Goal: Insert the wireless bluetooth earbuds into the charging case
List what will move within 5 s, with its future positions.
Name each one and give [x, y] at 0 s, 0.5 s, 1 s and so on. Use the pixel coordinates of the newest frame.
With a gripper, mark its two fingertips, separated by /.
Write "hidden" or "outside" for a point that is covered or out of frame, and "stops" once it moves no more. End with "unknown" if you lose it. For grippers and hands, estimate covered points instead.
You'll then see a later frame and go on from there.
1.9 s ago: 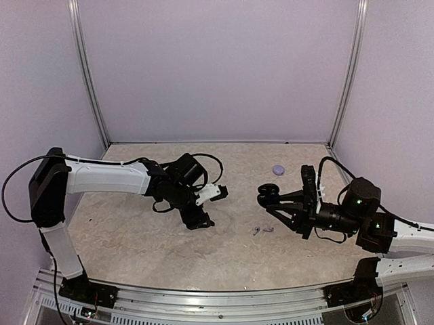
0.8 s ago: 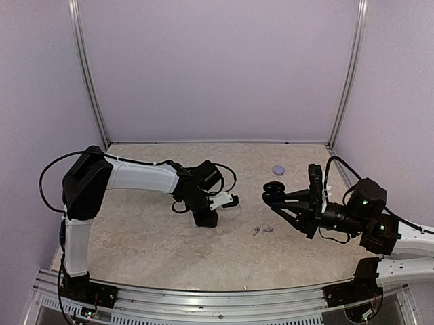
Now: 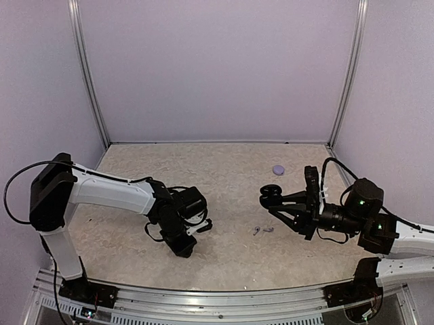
black earbud: hidden [189, 252] [187, 253] [186, 253] [190, 248] [204, 235] [225, 216] [246, 198] hidden hidden hidden
black charging case: [271, 196] [271, 196] [275, 194] [276, 194] [277, 193] [275, 194] [270, 196] [264, 199] [260, 203] stops
robot's left gripper: [185, 253]/[188, 257] [190, 241]/[196, 247] [188, 247]/[193, 253] [189, 249]/[191, 252] [194, 246]/[195, 247] [206, 209]/[207, 210] [214, 165]/[214, 166] [248, 188]/[249, 189] [256, 189]/[257, 190] [262, 191]/[262, 192] [260, 188]/[260, 189]
robot's right gripper: [271, 207]/[272, 201] [271, 207]/[273, 201] [275, 206]/[276, 200] [276, 205]/[277, 199] [276, 205]/[277, 199] [277, 202]/[279, 196] [270, 208]/[270, 201] [263, 213]/[263, 206] [260, 217]/[259, 209] stops

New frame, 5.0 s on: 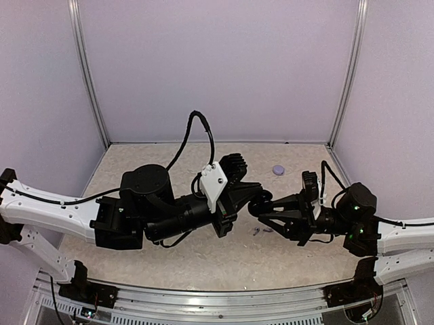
robot's left gripper: [260, 188]/[260, 189] [259, 187]/[260, 188] [262, 189]/[263, 190] [262, 192]/[262, 193] [261, 194]/[263, 197] [253, 192]/[260, 203] [229, 179]/[248, 207] [228, 183]/[250, 216] [229, 185]/[250, 212] [230, 186]/[250, 209] [229, 183]/[250, 203]
robot's right gripper: [260, 217]/[259, 209] [261, 212]/[261, 205] [260, 212]/[260, 205] [263, 211]/[262, 204] [263, 212]/[263, 204] [264, 210]/[263, 203] [265, 209]/[265, 201] [263, 216]/[263, 208] [260, 219]/[260, 211] [258, 221]/[258, 213] [259, 222]/[258, 214]

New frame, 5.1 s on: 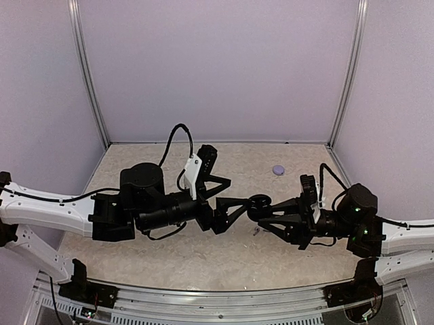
black charging case: [259, 208] [261, 206] [257, 211] [256, 211] [241, 199] [215, 183] [198, 183] [197, 190] stops
robot's left gripper: [229, 183]/[250, 202] [222, 182]/[238, 212] [247, 203]/[258, 242] [246, 202]/[256, 247] [202, 175]/[227, 210] [154, 160]/[186, 167] [133, 165]/[162, 166] [130, 167]/[158, 168] [128, 165]/[155, 166] [134, 166]/[162, 167] [146, 164]/[174, 166]
robot's right gripper: [260, 221]/[259, 213] [264, 217]/[264, 209] [257, 224]/[256, 216] [257, 222]/[256, 214] [244, 202]/[246, 197] [212, 189]/[215, 186] [197, 187]/[200, 185] [198, 194]/[202, 193] [205, 196]/[212, 193] [233, 176]/[244, 171] [264, 165]/[280, 160]

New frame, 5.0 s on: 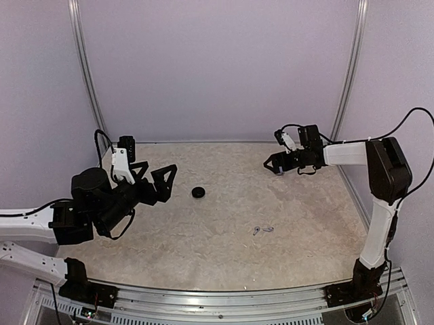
purple charging case: [278, 170] hidden hidden hidden [270, 161] [263, 164] [250, 174] [245, 182] [240, 190] [238, 191] [230, 190]
robot's left gripper: [147, 164]/[175, 167] [154, 166]/[181, 170] [155, 166]/[182, 170] [154, 166]/[180, 169] [156, 167]/[182, 170] [170, 154]/[187, 156] [200, 170]/[209, 172] [222, 183]/[230, 186] [228, 186]/[235, 189] [233, 187]/[237, 189] [229, 189]/[232, 191]
robot's right gripper: [266, 165]/[281, 160] [272, 169]/[286, 164] [273, 170]/[286, 166] [274, 172]/[284, 169] [278, 177]/[286, 174] [254, 170]/[261, 159] [242, 187]/[251, 169] [235, 199]/[243, 181] [233, 200]/[242, 181] [232, 200]/[240, 182] [232, 207]/[245, 176]

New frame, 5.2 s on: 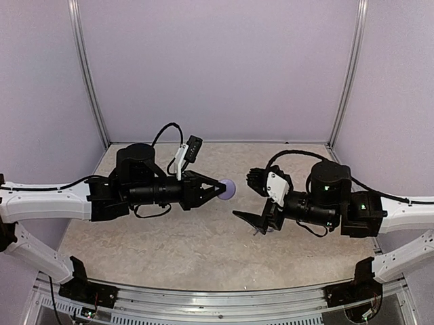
purple charging case: [227, 189] [222, 208] [228, 225] [227, 228] [228, 211] [229, 195] [229, 193] [229, 194] [229, 201] [231, 205] [231, 205]
robot's left gripper: [221, 186]/[224, 188] [218, 203]/[220, 208] [225, 219]/[226, 225] [225, 218]/[226, 230] [208, 197]/[211, 214] [217, 194]/[220, 208] [221, 195]/[223, 205] [222, 197]/[223, 203] [222, 205]/[223, 211] [224, 207]/[225, 213] [222, 201]/[225, 217]
robot's right gripper: [234, 212]/[248, 177] [240, 233]/[244, 198] [230, 238]/[227, 224] [229, 234]/[228, 228] [231, 216]/[230, 210] [230, 199]/[229, 193] [229, 198]/[228, 192] [231, 202]/[229, 191] [235, 205]/[233, 190] [232, 209]/[231, 197] [232, 205]/[231, 198]

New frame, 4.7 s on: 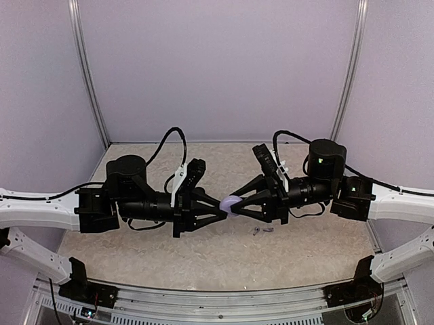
purple charging case: [231, 206] [230, 202] [230, 193] [229, 191] [228, 191] [227, 192] [227, 192] [228, 192] [231, 194] [234, 199] [234, 203]
robot's left gripper: [225, 208]/[225, 214] [216, 198]/[219, 216] [220, 198]/[223, 213] [227, 195]/[230, 206] [230, 197]/[232, 204] [230, 196]/[233, 204] [230, 196]/[233, 205] [232, 197]/[233, 203] [235, 200]/[237, 207] [237, 209]/[239, 216] [232, 209]/[234, 216]
robot's right gripper: [232, 207]/[231, 198] [231, 201]/[231, 195] [232, 190]/[232, 184] [230, 190]/[229, 185] [229, 190]/[228, 185] [228, 191]/[228, 186] [228, 192]/[228, 186] [229, 193]/[228, 185] [233, 192]/[233, 181] [237, 187]/[238, 175] [248, 181]/[249, 164]

